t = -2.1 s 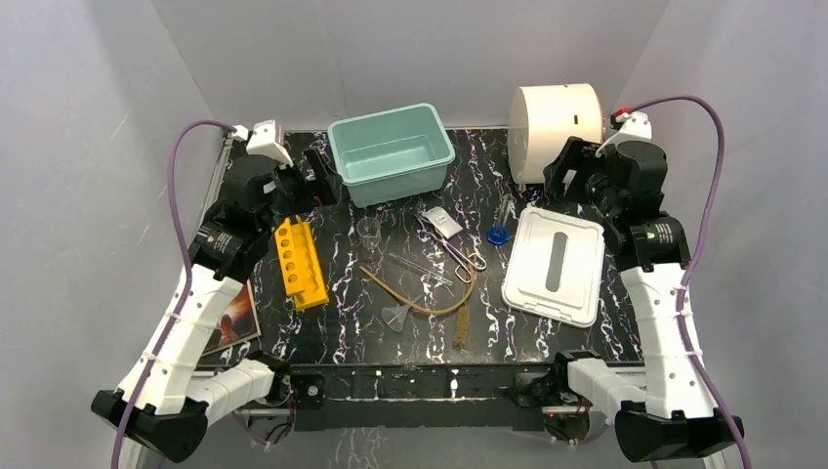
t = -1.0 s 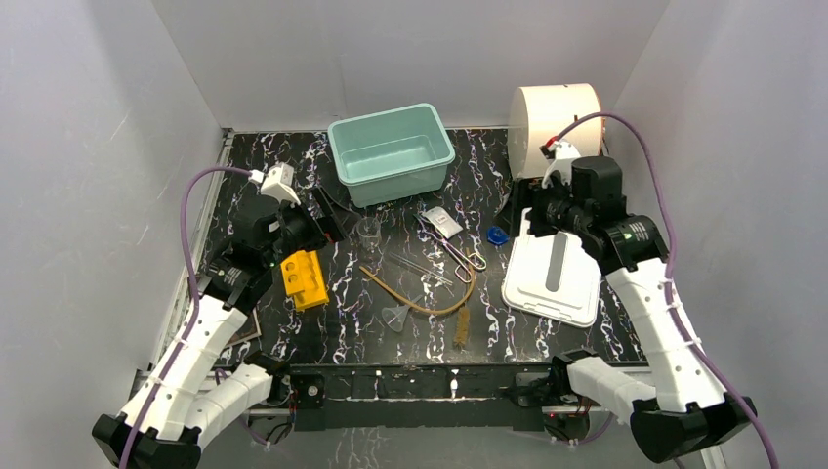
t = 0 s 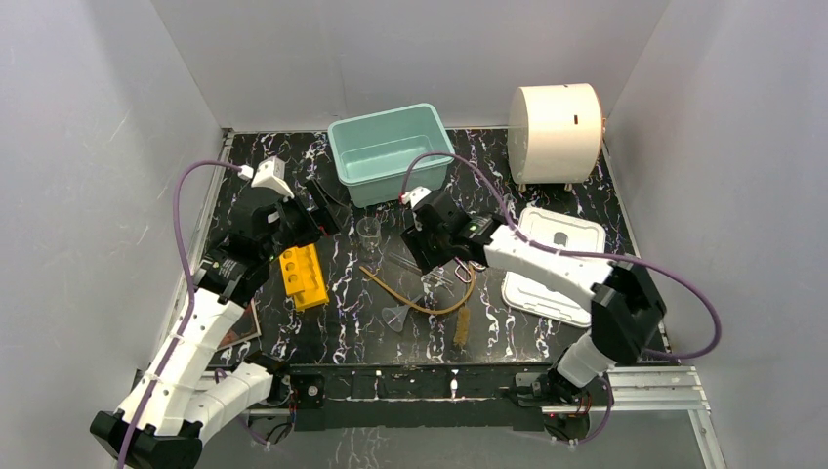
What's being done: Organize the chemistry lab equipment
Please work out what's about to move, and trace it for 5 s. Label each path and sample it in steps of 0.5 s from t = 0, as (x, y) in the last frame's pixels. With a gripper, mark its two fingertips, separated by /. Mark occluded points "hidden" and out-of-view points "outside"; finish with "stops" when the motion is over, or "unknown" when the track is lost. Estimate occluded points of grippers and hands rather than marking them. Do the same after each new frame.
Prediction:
clear glass test tube: (419, 268) (419, 268) (419, 268) (421, 270) (423, 266) (424, 258) (420, 256) (419, 255) (418, 254) (417, 248) (416, 242)
robot's left gripper: (314, 222)/(348, 208) (313, 223)/(348, 210) (311, 226)/(346, 212) (315, 244)/(345, 222) (351, 252)/(378, 230) (379, 248)/(404, 226) (398, 245)/(417, 229) (407, 250)/(417, 241) (412, 246)/(417, 242) (406, 229)/(411, 227) (407, 228)/(412, 226)
robot's right gripper: (419, 264)/(438, 251) (418, 276)/(433, 263) (420, 276)/(426, 270) (421, 275)/(424, 270) (433, 272)/(437, 268) (429, 263)/(434, 260) (423, 266)/(427, 263) (421, 264)/(425, 261) (419, 265)/(426, 260) (412, 265)/(426, 255) (412, 260)/(418, 255)

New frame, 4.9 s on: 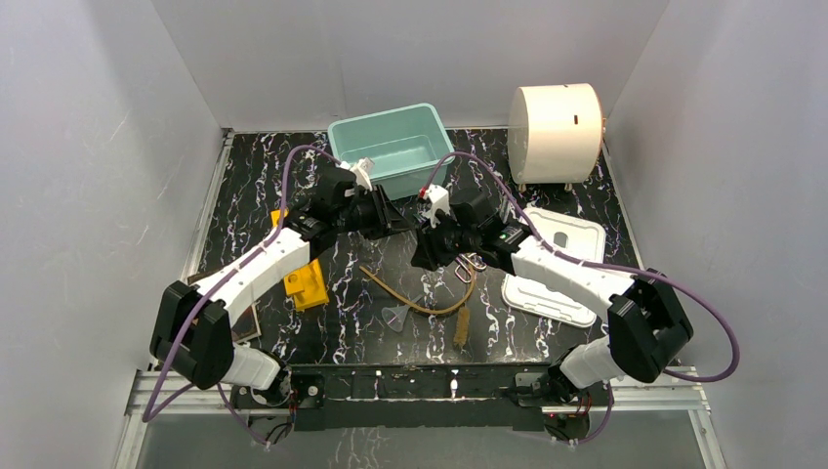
clear glass test tube: (417, 242) (415, 240) (405, 238) (392, 236) (378, 233) (333, 207) (291, 186) (285, 191) (283, 198) stops
robot's left gripper: (407, 229)/(412, 227) (402, 232)/(416, 224) (404, 228)/(413, 222) (405, 230)/(410, 227) (369, 217)/(375, 214) (296, 192)/(304, 189) (255, 178)/(263, 175) (257, 185)/(265, 183) (261, 194)/(269, 191) (262, 201)/(269, 198) (270, 195)/(277, 193)
robot's right gripper: (412, 261)/(421, 253) (413, 258)/(417, 255) (417, 260)/(421, 256) (419, 262)/(423, 257) (417, 262)/(436, 244) (421, 252)/(443, 235) (421, 252)/(444, 235) (421, 253)/(444, 237) stops

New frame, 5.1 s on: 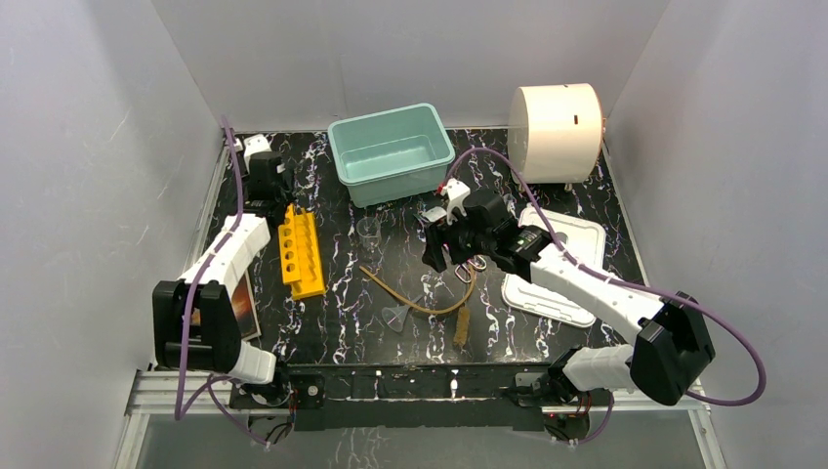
robot's left gripper: (271, 194)/(278, 191) (269, 194)/(276, 191) (267, 194)/(274, 191) (261, 198)/(286, 187) (242, 184)/(278, 167) (259, 200)/(294, 181) (299, 205)/(326, 192) (342, 219)/(371, 210) (360, 225)/(390, 219) (361, 234)/(391, 227) (362, 235)/(392, 228)
robot's right gripper: (423, 258)/(447, 244) (428, 263)/(452, 250) (428, 264)/(453, 251) (429, 266)/(453, 253) (430, 264)/(456, 251) (437, 259)/(465, 248) (466, 287)/(487, 287) (463, 290)/(479, 294) (466, 292)/(471, 294) stops

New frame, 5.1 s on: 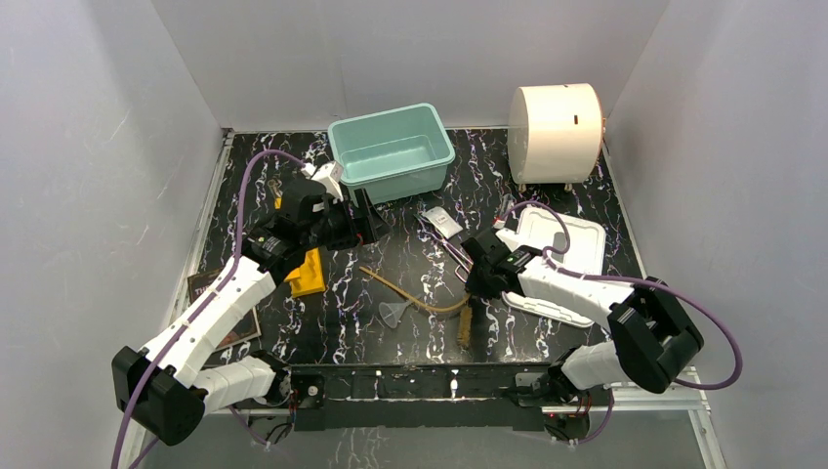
amber rubber tubing: (432, 294) (432, 284) (435, 243) (440, 194) (434, 116) (424, 64) (410, 108) (413, 131) (416, 147) (425, 159) (426, 163)
robot's left gripper: (362, 235)/(392, 228) (362, 235)/(392, 229) (364, 230)/(394, 222) (360, 219)/(390, 207) (342, 198)/(377, 183) (336, 197)/(373, 184) (339, 201)/(377, 189) (333, 189)/(370, 178) stops
robot's right gripper: (470, 289)/(473, 290) (470, 280)/(470, 280) (456, 220)/(456, 220) (453, 176)/(453, 176) (440, 87)/(440, 87) (427, 32)/(427, 32) (416, 103)/(416, 103) (413, 146)/(413, 146) (425, 153)/(425, 153) (440, 164)/(440, 164) (437, 153)/(439, 153)

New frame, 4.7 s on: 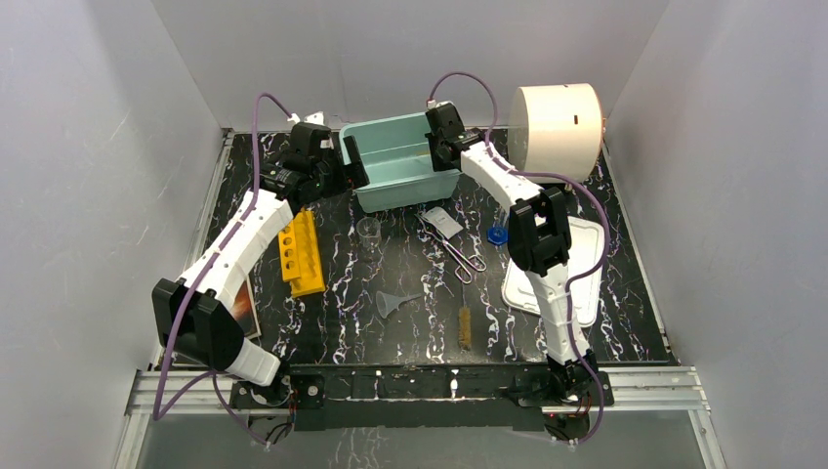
graduated cylinder with blue base: (501, 220) (501, 220) (501, 220) (501, 220) (501, 220) (501, 220) (499, 219) (491, 192) (451, 199) (436, 203) (433, 202)
robot's left gripper: (329, 189)/(366, 177) (330, 189)/(366, 178) (334, 189)/(370, 180) (339, 187)/(375, 178) (354, 181)/(388, 174) (362, 177)/(394, 171) (365, 179)/(397, 173) (389, 175)/(419, 174) (416, 176)/(438, 182) (440, 194)/(448, 201) (438, 200)/(442, 206)
robot's right gripper: (443, 165)/(443, 165) (433, 152)/(441, 151) (429, 137)/(445, 134) (467, 139)/(502, 135) (488, 206)/(519, 205) (499, 208)/(517, 209) (499, 205)/(507, 205) (494, 173)/(502, 173) (458, 178)/(463, 180) (448, 178)/(452, 180) (445, 175)/(449, 177)

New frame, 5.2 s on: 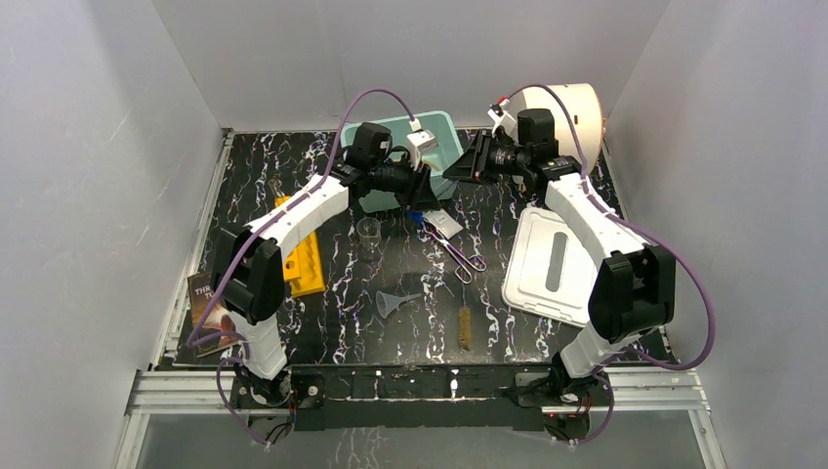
graduated cylinder with blue base: (432, 201) (431, 198) (396, 167) (401, 167) (408, 168) (408, 173) (406, 178) hidden hidden hidden hidden
robot's left gripper: (437, 202)/(442, 207) (438, 196)/(441, 201) (413, 166)/(417, 170) (398, 158)/(402, 163) (394, 172)/(397, 178) (402, 190)/(404, 195) (403, 190)/(407, 196) (406, 176)/(413, 188) (385, 132)/(404, 152) (321, 110)/(359, 114) (284, 125)/(326, 118)
robot's right gripper: (444, 173)/(448, 175) (440, 165)/(454, 172) (470, 129)/(490, 142) (467, 141)/(487, 154) (450, 144)/(471, 154) (454, 143)/(476, 152) (455, 142)/(477, 151) (455, 142)/(477, 151) (456, 147)/(480, 155) (404, 199)/(435, 193) (375, 244)/(405, 228)

